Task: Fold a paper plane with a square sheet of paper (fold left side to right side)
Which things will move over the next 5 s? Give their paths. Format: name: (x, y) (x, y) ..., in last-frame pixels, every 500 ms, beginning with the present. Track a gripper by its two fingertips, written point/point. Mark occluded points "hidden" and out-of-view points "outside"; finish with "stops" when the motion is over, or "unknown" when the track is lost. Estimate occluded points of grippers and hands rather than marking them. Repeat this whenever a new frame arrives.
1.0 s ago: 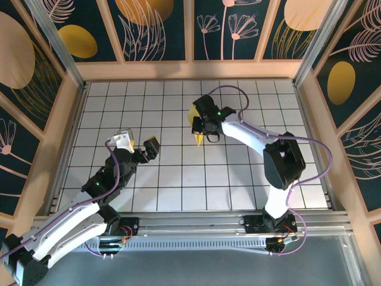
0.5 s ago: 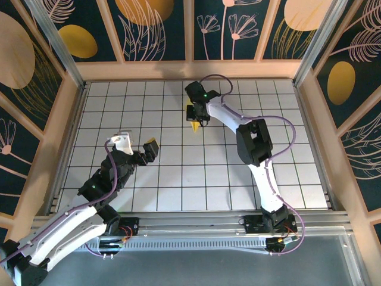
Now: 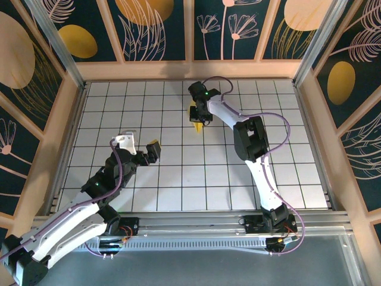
robot's left gripper: (134, 141)/(155, 141) (135, 141)/(156, 141) (135, 141)/(156, 141) (135, 141)/(156, 142) (130, 142)/(151, 140) (129, 141)/(151, 139) (129, 141)/(151, 139) (130, 140)/(152, 138) (130, 138)/(152, 136) (127, 133)/(150, 129) (99, 128)/(120, 118)
robot's right gripper: (198, 121)/(198, 121) (197, 123)/(198, 123) (196, 124)/(199, 125) (194, 124)/(199, 125) (196, 125)/(202, 126) (196, 126)/(202, 126) (196, 126)/(203, 127) (197, 128)/(204, 128) (197, 125)/(205, 125) (197, 114)/(210, 115) (232, 121)/(252, 125)

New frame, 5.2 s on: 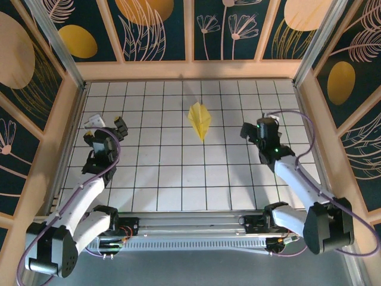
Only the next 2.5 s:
robot's left gripper: (94, 129)/(115, 119) (89, 135)/(110, 125) (90, 137)/(111, 128) (91, 137)/(112, 129) (90, 139)/(111, 130) (93, 135)/(115, 127)
robot's right gripper: (248, 127)/(269, 133) (261, 136)/(281, 142) (257, 128)/(278, 131) stops

